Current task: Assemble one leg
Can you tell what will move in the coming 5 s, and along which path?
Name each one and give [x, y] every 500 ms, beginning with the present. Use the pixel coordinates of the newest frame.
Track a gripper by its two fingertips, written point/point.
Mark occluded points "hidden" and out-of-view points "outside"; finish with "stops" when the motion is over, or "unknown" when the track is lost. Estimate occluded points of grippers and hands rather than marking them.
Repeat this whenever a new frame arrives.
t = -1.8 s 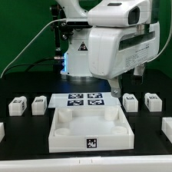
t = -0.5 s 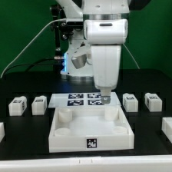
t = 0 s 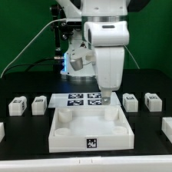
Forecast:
white square tabletop: [90, 128] [90, 128] [90, 128] [90, 128] [89, 129] [111, 134] [130, 140] [133, 143] stops
gripper: [105, 103]/[101, 92] [87, 117]/[86, 105] [87, 119]/[86, 111] [87, 115]/[87, 114] [87, 115]/[87, 114] [102, 119]/[102, 118] [126, 126]/[125, 125] [127, 127]/[126, 126] [128, 131]/[124, 122] [129, 133]/[124, 121] [127, 129]/[123, 118]

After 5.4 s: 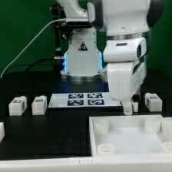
white table leg with tags: [153, 102] [153, 102] [153, 102] [153, 102] [153, 102] [153, 102] [154, 102] [155, 102] [156, 102] [157, 101] [157, 91]
gripper: [132, 112]/[139, 102] [147, 102]/[165, 94] [152, 101]/outside [149, 98]/outside [150, 100]/outside [150, 101]/outside [148, 104]/[170, 101] [147, 104]/[170, 101] [154, 103]/[164, 102] [153, 103]/[164, 102] [152, 92]/[164, 90]

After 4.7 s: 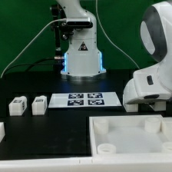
white table leg with tags: [157, 101] [157, 84] [153, 71] [155, 76] [156, 81] [170, 79] [170, 86] [170, 105] [170, 123] [170, 126] [170, 128]
gripper: [153, 103]/[164, 102] [153, 81]/[165, 79] [146, 67]/[160, 65] [149, 68]/[162, 66] [149, 73]/[163, 70] [167, 70]/outside [166, 73]/outside [168, 95]/outside [164, 110]/outside [163, 116]/outside [165, 117]/outside

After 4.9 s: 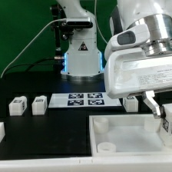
gripper: [165, 117]/outside [158, 119]/outside [154, 119]/outside [154, 119]/outside [163, 113]/outside [153, 120]/outside [153, 124]/outside [162, 121]/outside [163, 120]/outside [166, 121]/outside [163, 119]/outside

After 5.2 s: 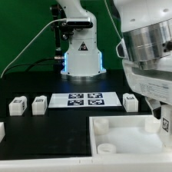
gripper: [161, 119]/outside [157, 121]/outside [157, 124]/outside [166, 122]/outside [167, 121]/outside [170, 120]/outside [158, 122]/outside [153, 126]/outside [157, 127]/outside [161, 126]/outside [159, 122]/[168, 127]

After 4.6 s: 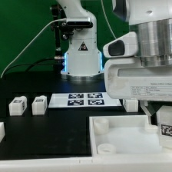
white table leg with tags: [168, 129] [169, 129] [170, 129] [170, 129] [170, 129] [170, 129] [170, 129] [170, 130] [170, 130] [170, 130] [170, 131]
gripper: [159, 125]/outside [162, 122]/[168, 127] [165, 119]/outside [155, 120]/outside [154, 124]/outside [165, 123]/outside [169, 122]/outside outside [158, 125]/outside [154, 129]/outside [162, 128]/outside

